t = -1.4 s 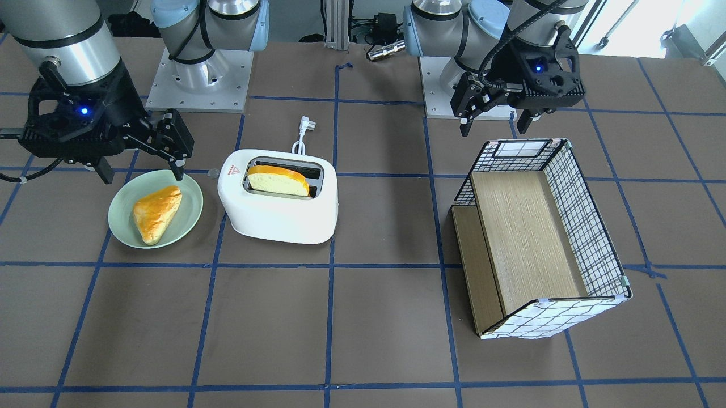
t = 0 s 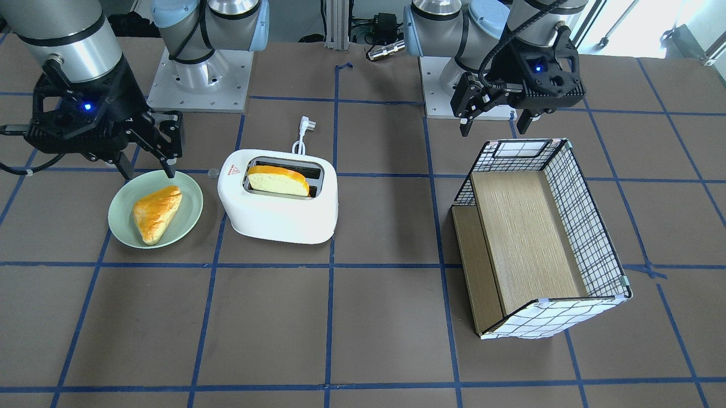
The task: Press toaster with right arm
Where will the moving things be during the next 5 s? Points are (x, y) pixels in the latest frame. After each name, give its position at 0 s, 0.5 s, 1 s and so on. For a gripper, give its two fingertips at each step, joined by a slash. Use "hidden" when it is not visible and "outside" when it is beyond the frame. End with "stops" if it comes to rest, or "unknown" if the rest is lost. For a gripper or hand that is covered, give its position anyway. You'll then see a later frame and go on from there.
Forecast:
robot's right gripper: (174, 175)/(132, 176) (175, 164)/(174, 164) (195, 161)/(195, 161) (204, 167)/(204, 167) (205, 169)/(205, 169) (213, 173)/(213, 173) (205, 169)/(205, 169) (200, 162)/(200, 162) (206, 163)/(206, 163) stops

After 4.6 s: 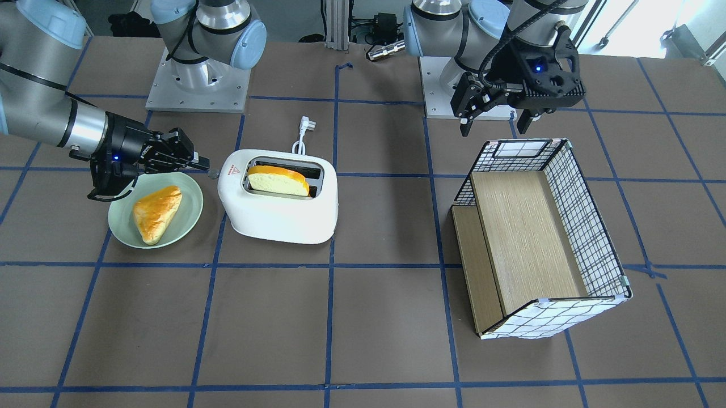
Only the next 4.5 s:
robot's right gripper: (209, 165)/(209, 165) (212, 165)/(212, 165) (214, 169)/(214, 169) (215, 176)/(215, 176) (220, 180)/(220, 180) (201, 182)/(201, 182) (160, 174)/(160, 174) (159, 163)/(154, 163) (195, 160)/(145, 159) (203, 146)/(139, 144)

